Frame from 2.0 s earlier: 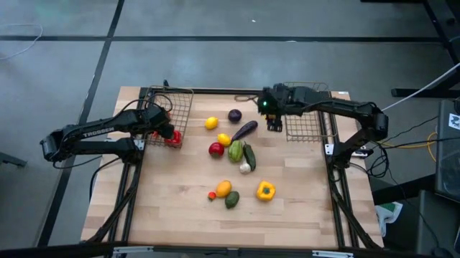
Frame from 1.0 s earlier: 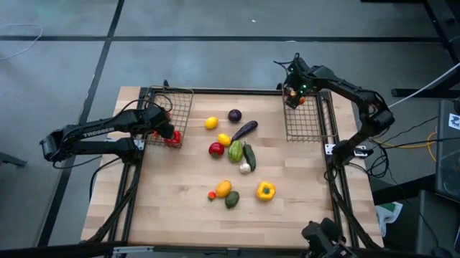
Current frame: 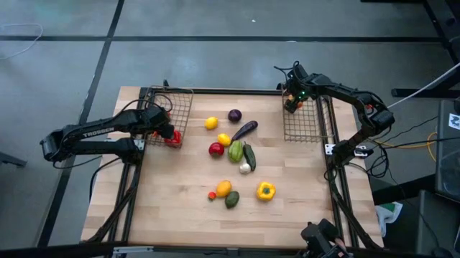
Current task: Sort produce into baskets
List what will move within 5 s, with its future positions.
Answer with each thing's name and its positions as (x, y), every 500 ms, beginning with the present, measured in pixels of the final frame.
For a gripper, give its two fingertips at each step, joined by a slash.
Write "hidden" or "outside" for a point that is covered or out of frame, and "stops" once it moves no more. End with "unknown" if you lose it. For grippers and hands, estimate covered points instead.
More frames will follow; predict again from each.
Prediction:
robot's left gripper: (153, 124)/(162, 127) (153, 124)/(162, 127) (153, 124)/(162, 127) (153, 124)/(162, 127) (153, 124)/(162, 127) (153, 124)/(162, 127) (161, 119)/(169, 122) (186, 94)/(193, 98) (214, 98)/(218, 106) (239, 124)/(242, 133) (240, 132)/(244, 140)
robot's right gripper: (290, 104)/(298, 94) (287, 103)/(296, 92) (287, 103)/(296, 92) (280, 100)/(287, 90) (266, 112)/(270, 101) (255, 133)/(254, 118) (259, 151)/(255, 135) (261, 151)/(259, 135) (263, 150)/(261, 133) (274, 148)/(271, 131) (280, 143)/(277, 126)

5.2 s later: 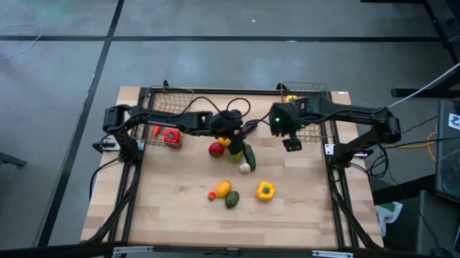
long purple eggplant: (245, 130) (245, 130) (245, 131) (246, 131) (246, 126) (241, 112) (210, 96) (181, 101) (174, 112) (167, 122) (166, 125)
robot's left gripper: (242, 129)/(246, 137) (240, 127)/(244, 134) (240, 131)/(244, 138) (239, 132)/(242, 139) (240, 132)/(243, 137) (237, 115)/(240, 120) (201, 101)/(205, 105) (169, 109)/(174, 113) (163, 119)/(168, 123) (160, 122)/(166, 127) (156, 122)/(164, 128)

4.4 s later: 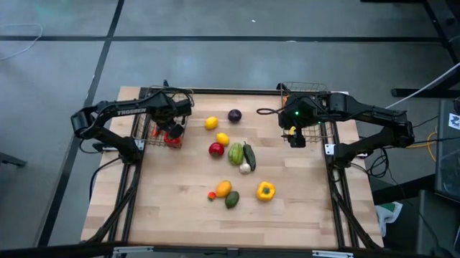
robot's left gripper: (161, 122)/(166, 127) (156, 122)/(164, 128) (156, 122)/(164, 128) (159, 121)/(167, 127) (160, 120)/(168, 126) (160, 120)/(168, 126) (160, 120)/(168, 126) (162, 119)/(170, 125) (163, 119)/(172, 124) (166, 114)/(174, 120) (189, 113)/(197, 119)
robot's right gripper: (281, 136)/(280, 117) (281, 136)/(280, 116) (274, 135)/(276, 117) (260, 146)/(266, 132) (252, 153)/(258, 141) (249, 157)/(256, 145) (245, 162)/(252, 151) (244, 159)/(251, 149) (243, 156)/(246, 151) stops

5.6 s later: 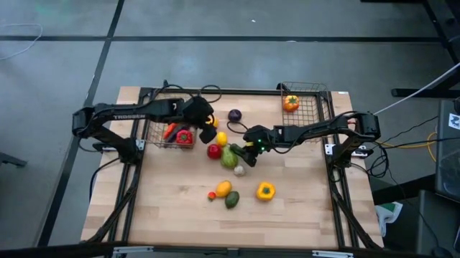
dark green cucumber: (241, 153) (231, 147) (228, 149) (225, 146) (224, 146) (224, 146) (224, 145) (224, 145) (224, 145) (217, 135) (192, 110)
robot's left gripper: (211, 121)/(216, 129) (217, 133)/(219, 144) (217, 135)/(219, 146) (217, 136)/(219, 147) (218, 140)/(218, 150) (217, 140)/(218, 150) (217, 141)/(218, 149) (217, 142)/(218, 148) (217, 142)/(218, 148) (212, 133)/(213, 139) (181, 104)/(185, 109)
robot's right gripper: (241, 152)/(242, 150) (231, 146)/(232, 143) (227, 148)/(227, 145) (224, 145)/(224, 142) (224, 145)/(224, 142) (222, 144)/(222, 141) (222, 144)/(222, 141) (222, 144)/(222, 141) (222, 145)/(222, 140) (228, 141)/(230, 131) (245, 124)/(248, 115)

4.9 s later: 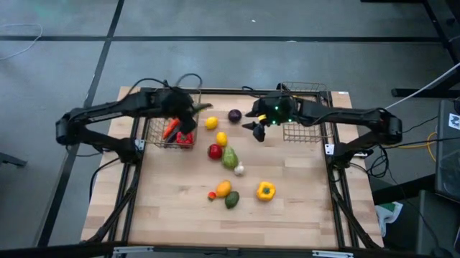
dark green cucumber: (197, 110) (171, 113) (167, 116) (167, 118) (169, 119) (170, 120) (170, 120) (170, 120) (170, 120) hidden hidden
robot's left gripper: (190, 109)/(193, 114) (164, 112)/(169, 115) (164, 116)/(169, 118) (161, 116)/(167, 119) (160, 114)/(169, 118) (165, 110)/(173, 115) (165, 110)/(174, 114) (166, 110)/(174, 114) (175, 99)/(183, 104) (203, 116)/(207, 123) (212, 150)/(213, 158)
robot's right gripper: (243, 125)/(245, 116) (248, 125)/(251, 116) (248, 125)/(251, 116) (248, 125)/(251, 116) (248, 125)/(251, 116) (247, 129)/(249, 120) (247, 151)/(245, 140) (246, 166)/(244, 154) stops

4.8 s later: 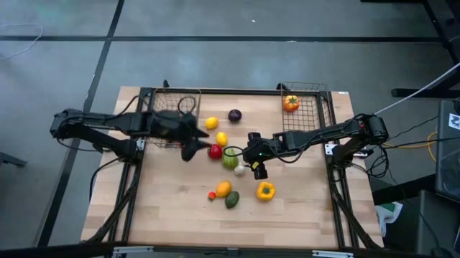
yellow-orange mango: (224, 188) (224, 188) (224, 188) (224, 188) (224, 188) (224, 188) (224, 188) (226, 188) (228, 187) (228, 186) (233, 183)
robot's left gripper: (209, 138)/(211, 146) (219, 164)/(220, 174) (228, 187)/(226, 199) (220, 184)/(222, 194) (221, 183)/(223, 194) (220, 180)/(224, 192) (220, 182)/(225, 193) (220, 184)/(224, 196) (221, 184)/(224, 193) (222, 183)/(225, 192) (227, 180)/(230, 189)
robot's right gripper: (244, 166)/(243, 154) (245, 168)/(243, 156) (245, 168)/(243, 156) (245, 168)/(243, 157) (245, 168)/(243, 157) (245, 168)/(243, 157) (245, 168)/(243, 157) (245, 168)/(243, 157) (245, 170)/(243, 159) (245, 173)/(243, 161) (243, 181)/(240, 170)

